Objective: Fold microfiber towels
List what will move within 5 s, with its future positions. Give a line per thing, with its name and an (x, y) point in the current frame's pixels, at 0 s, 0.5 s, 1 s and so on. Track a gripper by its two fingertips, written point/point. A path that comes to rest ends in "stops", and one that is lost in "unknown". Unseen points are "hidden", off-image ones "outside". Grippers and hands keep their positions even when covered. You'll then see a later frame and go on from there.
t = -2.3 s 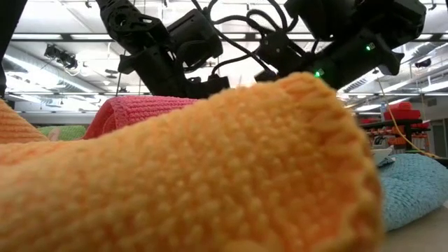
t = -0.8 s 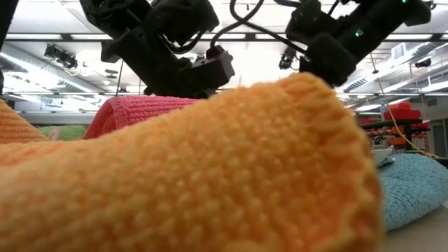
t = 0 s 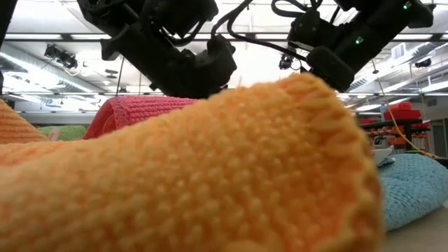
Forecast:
robot's left gripper: (238, 134)/(238, 135) (221, 140)/(220, 140) (208, 157)/(206, 159) (205, 136)/(199, 145) (224, 158)/(223, 165) (223, 168)/(221, 174) (221, 169)/(219, 175) (219, 171)/(217, 177) (210, 158)/(207, 163) (198, 161)/(193, 166) (198, 149)/(194, 153)
robot's right gripper: (283, 117)/(286, 115) (286, 125)/(289, 123) (288, 141)/(292, 139) (287, 141)/(291, 139) (281, 139)/(285, 137) (260, 156)/(264, 152) (275, 160)/(280, 154) (288, 161)/(292, 153) (285, 141)/(280, 136) (291, 148)/(276, 139) (296, 166)/(273, 150)

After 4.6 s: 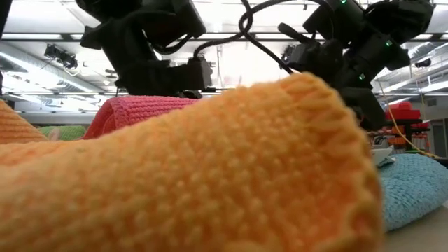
robot's left gripper: (194, 160)/(190, 165) (197, 149)/(193, 154) (198, 149)/(193, 154) (207, 148)/(204, 152) (205, 170)/(202, 176) (204, 171)/(201, 176) (208, 146)/(205, 150) (221, 119)/(225, 119) (244, 119)/(257, 118) (254, 144)/(270, 155) (213, 161)/(215, 177)
robot's right gripper: (289, 146)/(273, 137) (298, 167)/(273, 151) (309, 173)/(283, 155) (317, 173)/(291, 155) (314, 171)/(295, 158) (306, 167)/(301, 163) (306, 154)/(303, 153) (297, 133)/(295, 133) (290, 131)/(290, 131) stops

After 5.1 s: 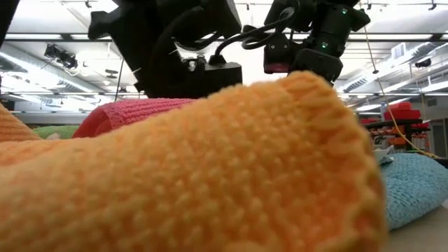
robot's left gripper: (209, 161)/(211, 177) (202, 154)/(199, 168) (203, 150)/(202, 153) (209, 138)/(208, 138) (213, 126)/(212, 126) (215, 145)/(215, 145) (217, 156)/(217, 156) (217, 162)/(217, 163) (216, 160)/(215, 163) (214, 134)/(211, 139) (227, 141)/(227, 145)
robot's right gripper: (289, 131)/(289, 132) (290, 132)/(290, 132) (297, 132)/(296, 132) (326, 120)/(323, 121) (333, 109)/(330, 111) (324, 136)/(323, 137) (319, 148)/(318, 149) (315, 158)/(314, 158) (319, 157)/(315, 158) (329, 139)/(324, 142) (314, 129)/(307, 131)

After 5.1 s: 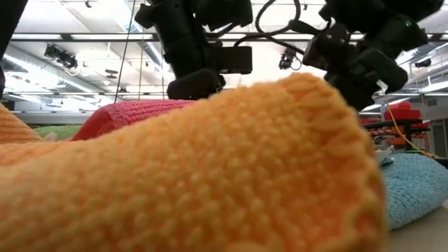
pink microfiber towel: (142, 127) (142, 127) (145, 123) (148, 120) stops
robot's left gripper: (226, 143)/(225, 147) (254, 132)/(257, 136) (260, 145)/(260, 164) (259, 161)/(258, 181) (252, 171)/(252, 177) (244, 159)/(244, 161) (245, 143)/(245, 144) (245, 142)/(245, 144) (245, 144)/(245, 146) (277, 136)/(288, 141) (272, 140)/(281, 148)
robot's right gripper: (314, 133)/(306, 134) (301, 130)/(297, 129) (302, 123)/(299, 121) (301, 121)/(298, 119) (305, 121)/(300, 118) (300, 123)/(289, 118) (287, 152)/(276, 133) (286, 161)/(282, 141) (291, 159)/(288, 151) (291, 149)/(290, 147) (286, 143)/(285, 141)

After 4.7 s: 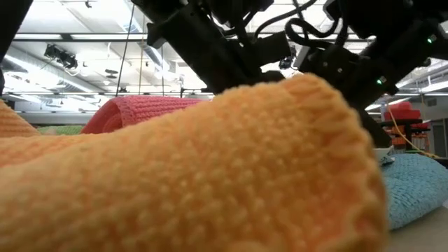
robot's left gripper: (278, 137)/(290, 145) (269, 145)/(275, 150) (268, 151)/(269, 151) (270, 146)/(271, 148) (268, 146)/(270, 151) (260, 149)/(268, 155) (262, 149)/(269, 155) (263, 150)/(269, 157) (267, 141)/(274, 146) (266, 138)/(273, 142) (246, 157)/(252, 163)
robot's right gripper: (288, 147)/(287, 144) (287, 143)/(286, 141) (299, 156)/(292, 146) (302, 171)/(294, 159) (303, 162)/(302, 161) (317, 139)/(317, 139) (319, 119)/(318, 119) (315, 113)/(314, 112) (311, 116)/(309, 115) (306, 137)/(304, 136) (301, 140)/(300, 139)

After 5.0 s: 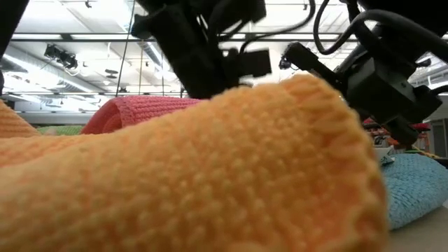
robot's left gripper: (246, 157)/(252, 163) (247, 169)/(253, 178) (246, 171)/(251, 180) (245, 172)/(251, 181) (245, 173)/(250, 182) (245, 173)/(250, 182) (244, 173)/(250, 182) (244, 173)/(250, 182) (241, 168)/(244, 176) (248, 145)/(250, 150) (285, 141)/(295, 145)
robot's right gripper: (301, 140)/(300, 139) (298, 144)/(290, 138) (301, 142)/(283, 123) (316, 144)/(299, 129) (332, 149)/(321, 137) (339, 140)/(331, 134) (351, 152)/(346, 149) (341, 147)/(340, 147) (317, 133)/(318, 135) (324, 143)/(324, 143) (323, 143)/(323, 143)

